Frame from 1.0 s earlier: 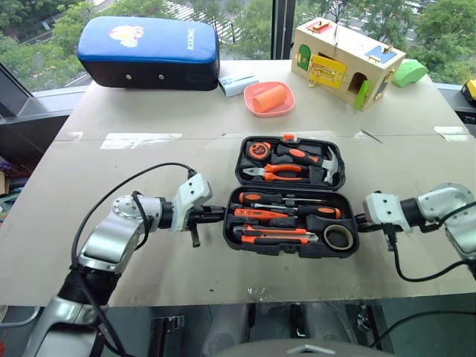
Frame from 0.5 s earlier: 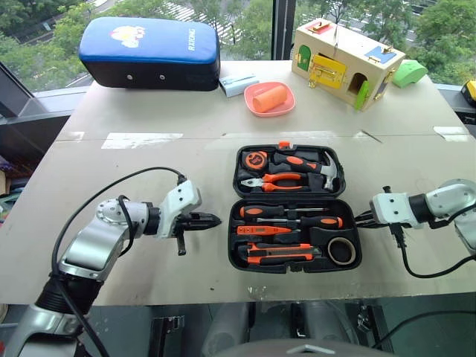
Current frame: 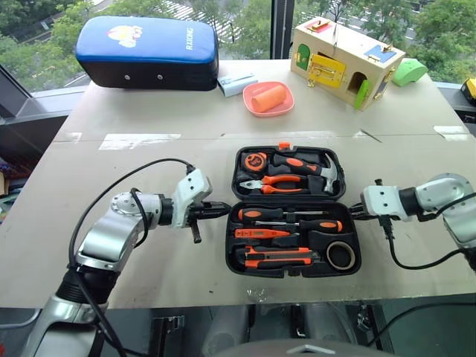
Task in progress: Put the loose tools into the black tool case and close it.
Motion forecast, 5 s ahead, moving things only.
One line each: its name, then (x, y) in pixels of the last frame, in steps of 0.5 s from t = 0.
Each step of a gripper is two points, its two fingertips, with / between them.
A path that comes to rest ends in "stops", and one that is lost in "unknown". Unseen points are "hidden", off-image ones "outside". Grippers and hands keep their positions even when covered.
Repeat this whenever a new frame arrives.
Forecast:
black tool case: (292, 212) (293, 218) (294, 224) (295, 228) (295, 228) (296, 187) (295, 179) (289, 205) (293, 206) (295, 205) (307, 206)
left gripper: (231, 207)/(231, 210) (234, 195)/(234, 199) (237, 183)/(236, 188) (241, 177)/(240, 182) (239, 180)/(239, 185) (237, 151)/(237, 156) (233, 150)/(235, 155) (182, 193)/(205, 215) (191, 179)/(198, 183) (249, 174)/(249, 178) (268, 198)/(268, 201)
right gripper: (345, 210)/(346, 215) (340, 200)/(342, 205) (335, 190)/(338, 194) (333, 181)/(337, 186) (341, 181)/(343, 185) (346, 145)/(345, 150) (358, 150)/(353, 155) (368, 219)/(366, 241) (349, 259)/(349, 264) (331, 235)/(332, 241) (350, 205)/(350, 210)

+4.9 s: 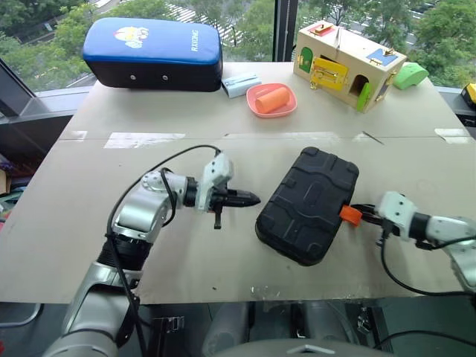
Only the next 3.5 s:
left gripper: (260, 199)/(260, 202) (300, 194)/(300, 197) (303, 193)/(303, 196) (305, 193)/(305, 196) (305, 193)/(305, 196) (307, 193)/(307, 196) (309, 192)/(309, 195) (311, 191)/(311, 195)
right gripper: (348, 206)/(347, 210) (360, 202)/(358, 207) (346, 221)/(345, 225) (347, 215)/(346, 219) (351, 221)/(350, 226) (347, 223)/(345, 227) (343, 216)/(342, 221) (338, 210)/(338, 214)

